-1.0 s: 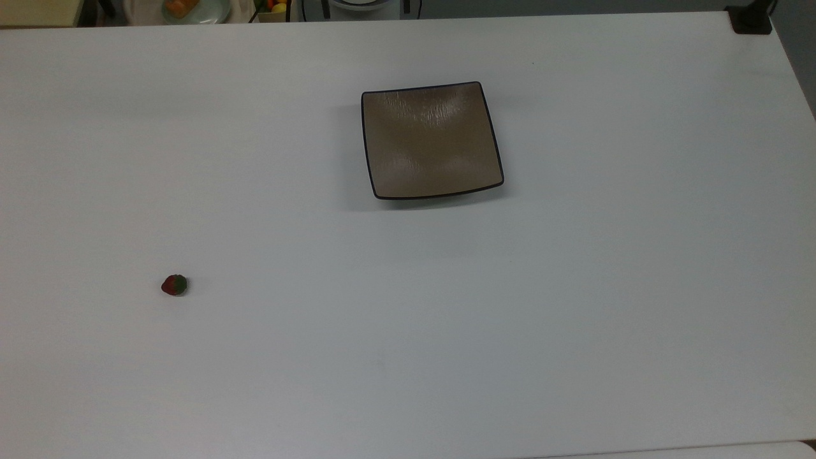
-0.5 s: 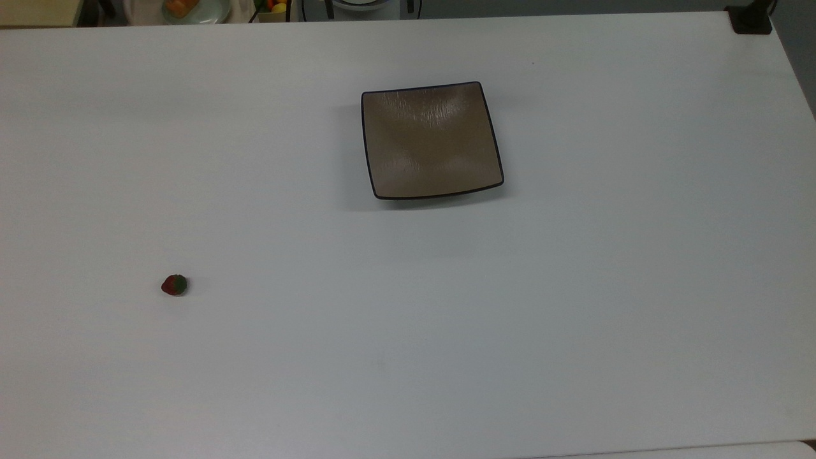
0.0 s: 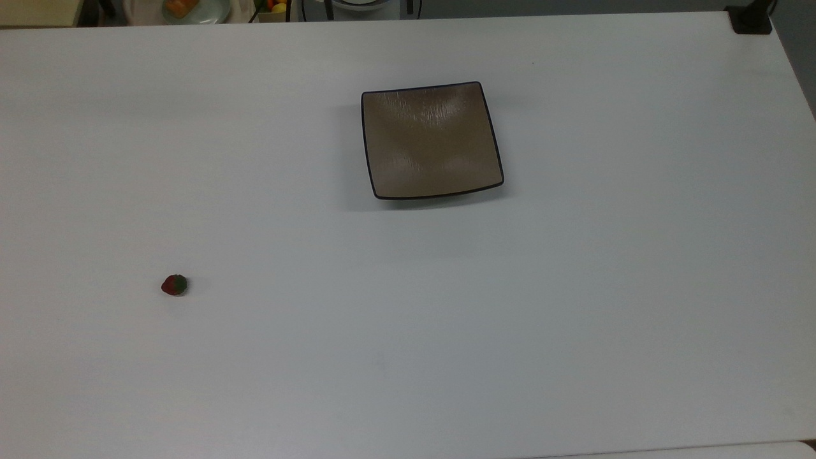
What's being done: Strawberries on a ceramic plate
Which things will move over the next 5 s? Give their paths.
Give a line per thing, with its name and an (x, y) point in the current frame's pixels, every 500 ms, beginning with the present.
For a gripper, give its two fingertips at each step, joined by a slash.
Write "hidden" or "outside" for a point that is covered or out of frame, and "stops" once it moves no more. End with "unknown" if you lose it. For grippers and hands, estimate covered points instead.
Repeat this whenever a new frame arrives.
gripper: (333, 15)/(405, 10) (331, 28)/(403, 23) (309, 51)/(382, 48) (274, 93)/(346, 95) (229, 129)/(298, 136) (183, 168)/(251, 179) (161, 202)/(224, 215) (160, 244)/(221, 258) (156, 274)/(216, 287) (152, 284)/(206, 296) (166, 292)/(187, 296)

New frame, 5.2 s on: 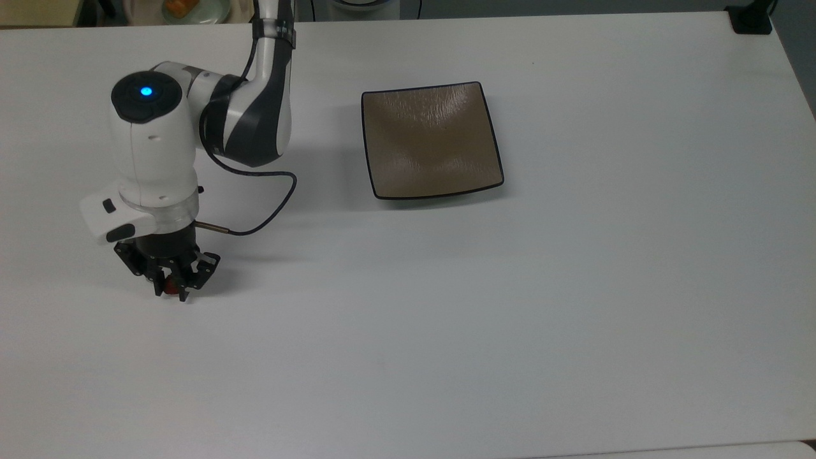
red strawberry: (173, 284) (167, 228) (267, 129) (340, 64) (392, 71) (417, 109) (426, 142) (428, 149) stops
gripper: (164, 291)/(184, 296) (154, 239)/(177, 244) (250, 143)/(274, 145) (335, 75)/(359, 72) (383, 79)/(403, 75) (409, 119)/(429, 116) (418, 150)/(437, 148) (410, 153)/(450, 149) (398, 123)/(457, 118) (335, 39)/(403, 40) (275, 16)/(344, 15)

